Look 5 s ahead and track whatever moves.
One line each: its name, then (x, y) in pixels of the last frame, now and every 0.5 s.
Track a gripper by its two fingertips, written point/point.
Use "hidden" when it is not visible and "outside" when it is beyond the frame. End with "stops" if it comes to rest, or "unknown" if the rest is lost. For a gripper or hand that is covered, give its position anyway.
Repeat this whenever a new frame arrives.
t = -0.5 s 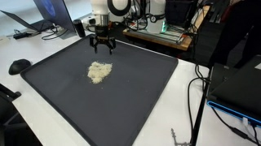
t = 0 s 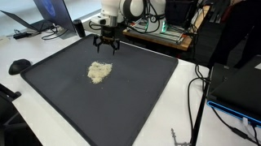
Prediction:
gripper: (99, 53)/(113, 55) (101, 52)/(115, 56) (106, 54)/(120, 58) (109, 56)/(123, 60) (110, 56)/(124, 61) (109, 55)/(122, 61) (100, 53)/(113, 61) (98, 60)/(112, 66) (102, 69)/(117, 73) (105, 76)/(119, 76) (106, 78)/(118, 75)

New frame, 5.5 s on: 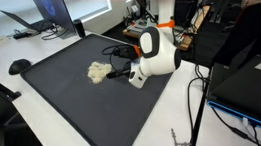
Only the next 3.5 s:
gripper: (107, 76)/(119, 73) (110, 75)/(120, 71) (111, 74)/(121, 70) (108, 71)/(120, 67) (101, 59)/(117, 56) (94, 48)/(112, 46) (85, 35)/(102, 34) (75, 22)/(91, 24)

